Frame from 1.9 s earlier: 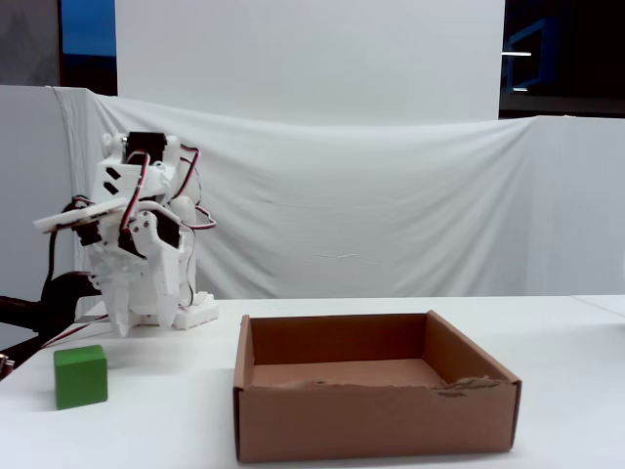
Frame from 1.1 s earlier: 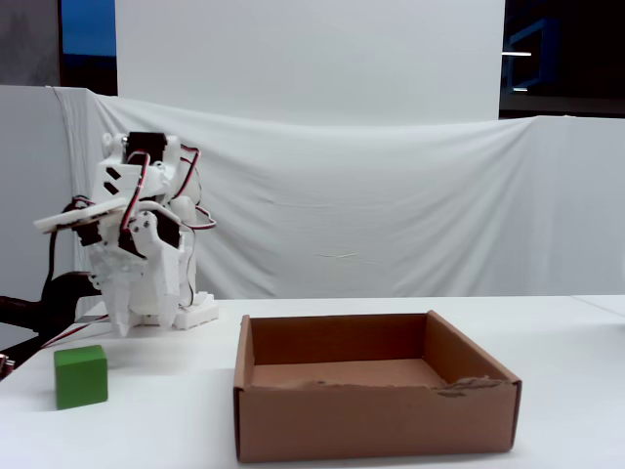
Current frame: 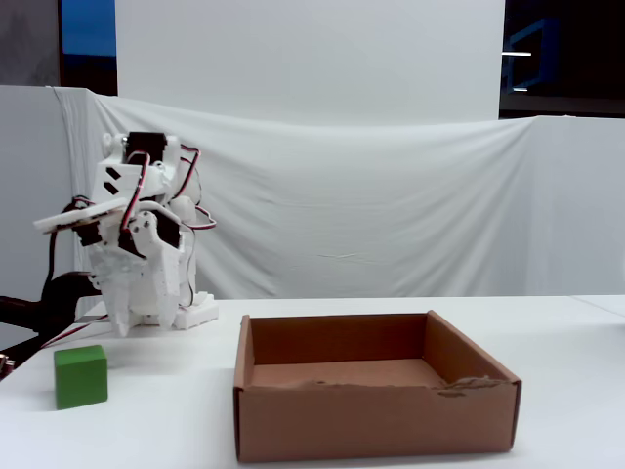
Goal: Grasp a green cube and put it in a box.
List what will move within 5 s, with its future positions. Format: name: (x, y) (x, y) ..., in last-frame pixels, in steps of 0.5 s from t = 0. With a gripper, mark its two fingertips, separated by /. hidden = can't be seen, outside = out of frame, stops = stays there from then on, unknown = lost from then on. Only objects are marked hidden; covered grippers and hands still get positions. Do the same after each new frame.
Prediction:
gripper: (123, 335)/(166, 328) (123, 335)/(166, 328) (123, 335)/(166, 328) (123, 335)/(166, 328) (123, 335)/(166, 328) (123, 335)/(166, 328) (128, 335)/(171, 327) (126, 337)/(169, 330) (114, 323)/(157, 317) (103, 319)/(148, 315) (92, 319)/(140, 316)

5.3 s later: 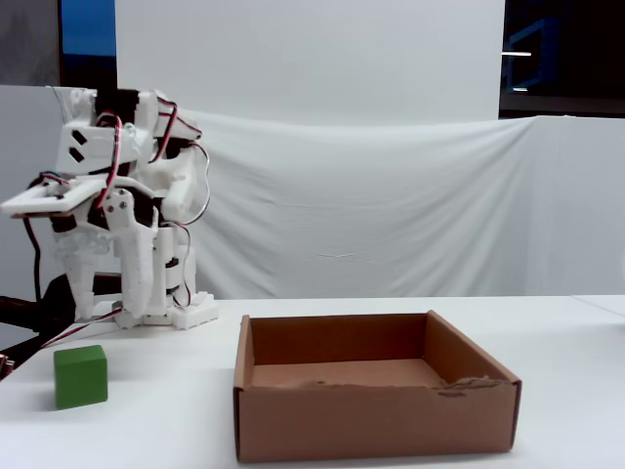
green cube: (81, 377) (81, 377) (81, 377) (81, 377) (81, 377) (81, 377) (81, 377) (81, 377) (86, 376) (90, 375) (94, 374)
gripper: (85, 319)/(136, 317) (73, 319)/(129, 318) (62, 320)/(122, 320) (54, 322)/(120, 322) (53, 327)/(123, 325) (52, 342)/(125, 336) (50, 359)/(125, 350) (49, 376)/(126, 363) (53, 375)/(125, 364) (58, 373)/(124, 365) (61, 372)/(122, 365)

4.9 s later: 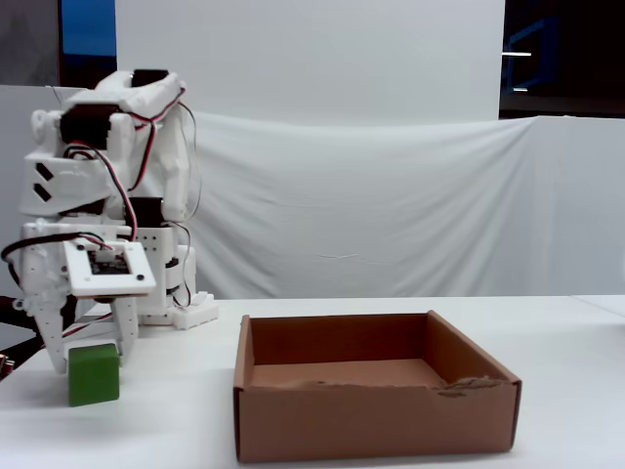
green cube: (94, 374) (94, 374) (99, 368) (123, 341) (163, 299) (202, 257) (238, 267) (270, 278) (284, 297) (288, 324) (293, 333)
gripper: (61, 372)/(123, 365) (61, 372)/(121, 363) (67, 364)/(126, 356) (94, 333)/(149, 325) (136, 290)/(187, 279) (179, 246)/(226, 233) (218, 259)/(262, 247) (252, 272)/(294, 261) (266, 291)/(308, 279) (271, 320)/(312, 308) (275, 329)/(317, 316)

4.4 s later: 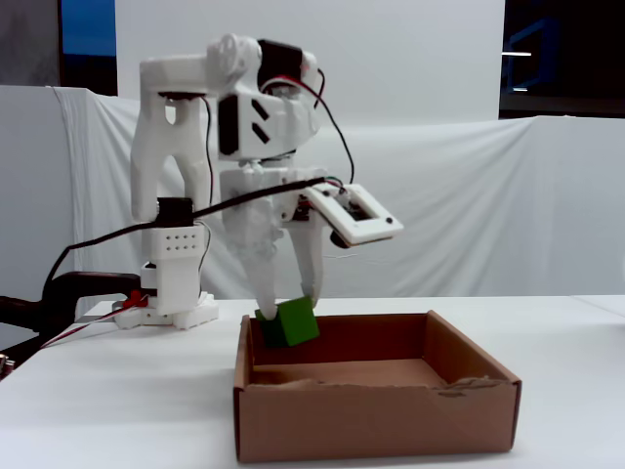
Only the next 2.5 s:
green cube: (287, 322) (292, 331) (296, 340) (300, 347) (303, 353) (305, 358)
gripper: (270, 319)/(311, 306) (274, 327)/(316, 314) (279, 336)/(321, 323) (282, 341)/(324, 328) stops

